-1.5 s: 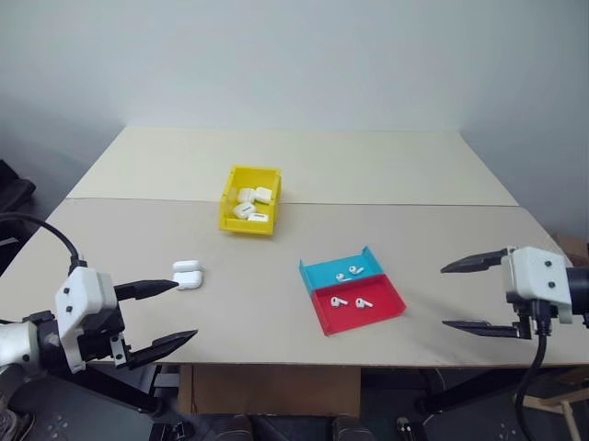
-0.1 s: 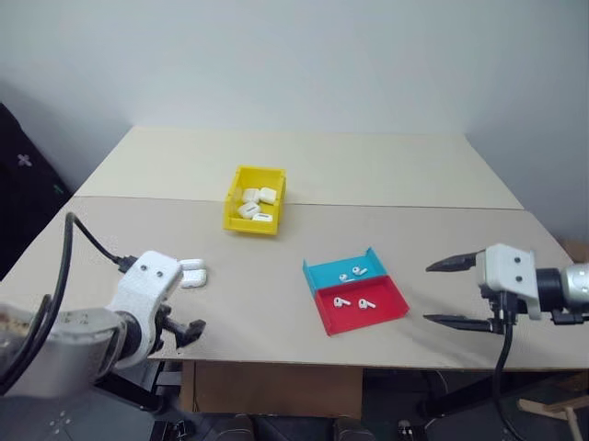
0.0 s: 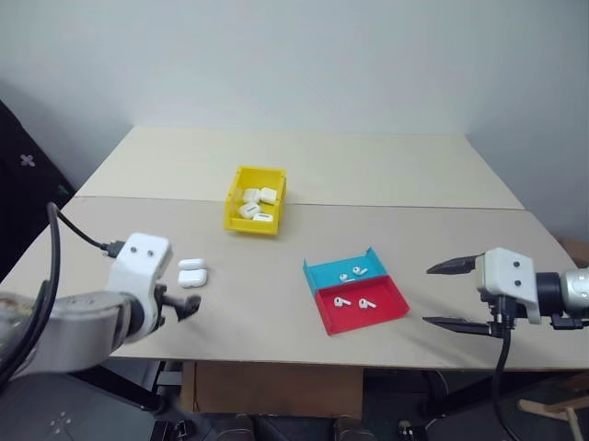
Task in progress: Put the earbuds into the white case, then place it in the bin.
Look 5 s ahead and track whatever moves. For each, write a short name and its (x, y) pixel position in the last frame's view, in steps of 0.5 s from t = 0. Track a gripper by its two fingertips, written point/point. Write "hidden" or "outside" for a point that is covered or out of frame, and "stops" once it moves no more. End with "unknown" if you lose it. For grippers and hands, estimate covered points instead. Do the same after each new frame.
white earbud charging case: (191, 274) (191, 274) (191, 274) (191, 274) (191, 274) hidden hidden hidden (225, 226) (275, 265) (269, 286)
left gripper: (158, 289)/(200, 299) (166, 282)/(206, 289) (173, 275)/(213, 279) (171, 277)/(210, 280) (178, 274)/(218, 276) (179, 274)/(219, 275) (179, 275)/(216, 276) (180, 277)/(211, 276) (211, 225)/(241, 239) (263, 257)/(293, 281) (258, 277)/(290, 305)
right gripper: (426, 272)/(421, 319) (429, 276)/(421, 320) (433, 279)/(421, 322) (435, 280)/(422, 322) (442, 281)/(428, 322) (445, 283)/(429, 323) (445, 285)/(429, 325) (444, 286)/(429, 326) (438, 256)/(422, 300) (397, 276)/(399, 326) (374, 283)/(382, 323)

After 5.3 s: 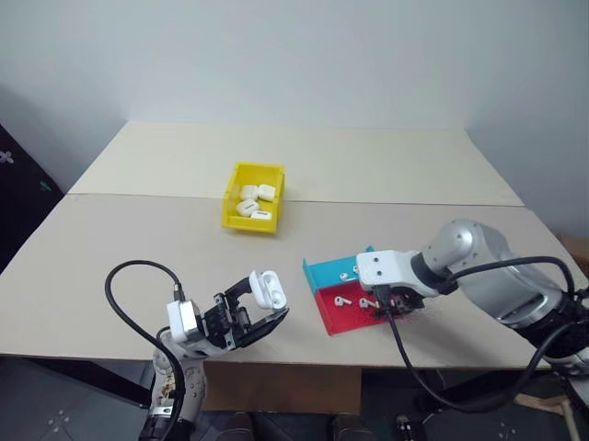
white earbud charging case: (268, 290) (271, 291) (271, 294) (271, 295) (271, 295) (272, 291) (277, 261) (292, 256) (290, 258) (290, 260) (292, 263)
white earbud: (366, 304) (366, 304) hidden hidden hidden (361, 288) (352, 180) (333, 216) (307, 234) (295, 242) (294, 248)
left gripper: (258, 280)/(289, 309) (260, 281)/(292, 310) (260, 284)/(291, 312) (260, 286)/(291, 312) (260, 286)/(291, 312) (262, 281)/(292, 309) (266, 255)/(299, 280) (282, 248)/(311, 281) (281, 251)/(309, 286) (281, 253)/(309, 289) (283, 256)/(310, 292)
right gripper: (370, 290)/(375, 315) (363, 294)/(367, 311) (361, 295)/(365, 311) (360, 295)/(364, 311) (361, 297)/(363, 307) (359, 289)/(361, 297) (353, 172)/(343, 185) (329, 203)/(326, 220) (304, 221)/(300, 238) (292, 231)/(288, 248) (293, 234)/(289, 255)

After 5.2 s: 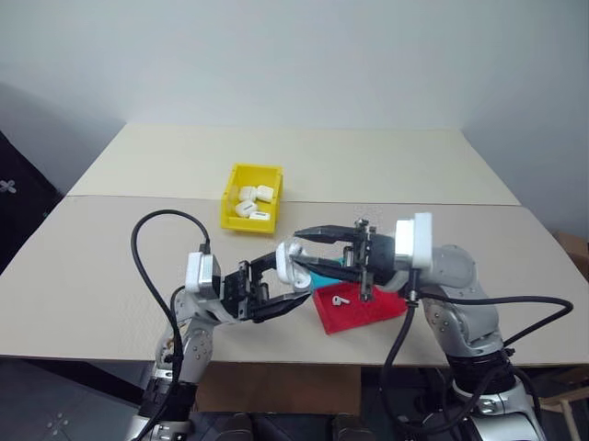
white earbud charging case: (294, 265) (290, 275) (256, 307) (264, 308) (267, 307) (269, 306) stops
white earbud: (294, 251) (294, 265) (260, 296) (266, 297) (268, 296) (271, 295) stops
left gripper: (284, 257)/(311, 293) (282, 264)/(306, 300) (248, 293)/(271, 329) (256, 297)/(282, 328) (258, 296)/(284, 327) (260, 294)/(287, 326) stops
right gripper: (294, 234)/(290, 258) (302, 234)/(299, 267) (341, 231)/(344, 254) (335, 264)/(342, 278) (338, 265)/(346, 279) (341, 267)/(350, 279) (341, 269)/(351, 280) stops

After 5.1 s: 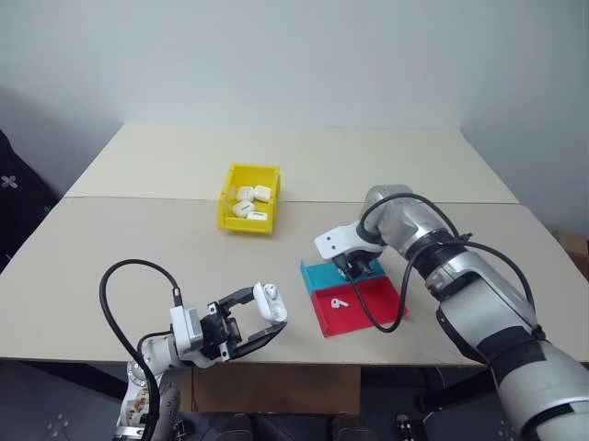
white earbud charging case: (270, 303) (281, 285) (295, 262) (309, 240) (310, 243) (311, 245) (310, 245) (309, 243) (310, 243) stops
white earbud: (271, 292) (283, 274) (298, 252) (313, 230) (314, 233) (315, 235) (314, 235) (312, 231) (314, 228) stops
white earbud: hidden hidden hidden (328, 231) (323, 240) (320, 248) (319, 252) (317, 254) (318, 257) (320, 260) (320, 262)
left gripper: (260, 292)/(287, 322) (272, 275)/(298, 305) (286, 254)/(312, 285) (300, 232)/(326, 265) (301, 236)/(326, 268) (302, 237)/(327, 270) (302, 238)/(327, 270) (300, 236)/(324, 268) (301, 238)/(325, 270) (302, 239)/(327, 272) (303, 240)/(328, 274)
right gripper: (343, 273)/(348, 278) (339, 258)/(340, 267) (333, 240)/(330, 254) (327, 221)/(319, 240) (323, 231)/(315, 250) (321, 238)/(314, 258) (319, 240)/(312, 264) (315, 237)/(308, 271) (329, 232)/(326, 250) (331, 220)/(330, 224) (326, 218)/(325, 222)

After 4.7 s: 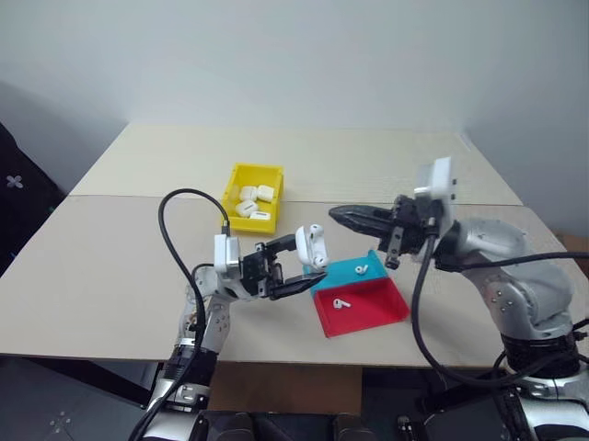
right gripper: (329, 210)/(329, 214) (323, 223)/(322, 228) (337, 234)/(336, 239) (352, 245)/(351, 250) (338, 264)/(337, 268) (333, 262)/(332, 266) (331, 255)/(330, 259) (335, 229)/(334, 233) (309, 218)/(308, 222) (279, 237)/(279, 241) (295, 241)/(295, 244)

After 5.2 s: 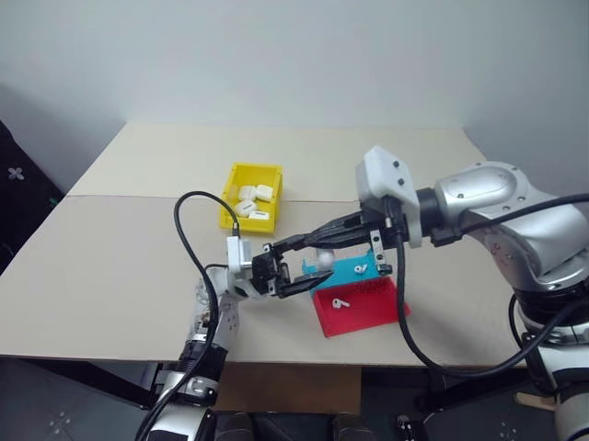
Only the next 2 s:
white earbud charging case: (322, 251) (316, 229) hidden hidden (261, 201)
left gripper: (311, 240)/(334, 272) (306, 218)/(328, 247) (239, 169)/(260, 169) (248, 186)/(273, 196) (253, 197)/(282, 219)
right gripper: (303, 239)/(303, 243) (342, 154)/(341, 158) (353, 185)/(352, 188) (362, 209)/(362, 213) (374, 237)/(374, 241)

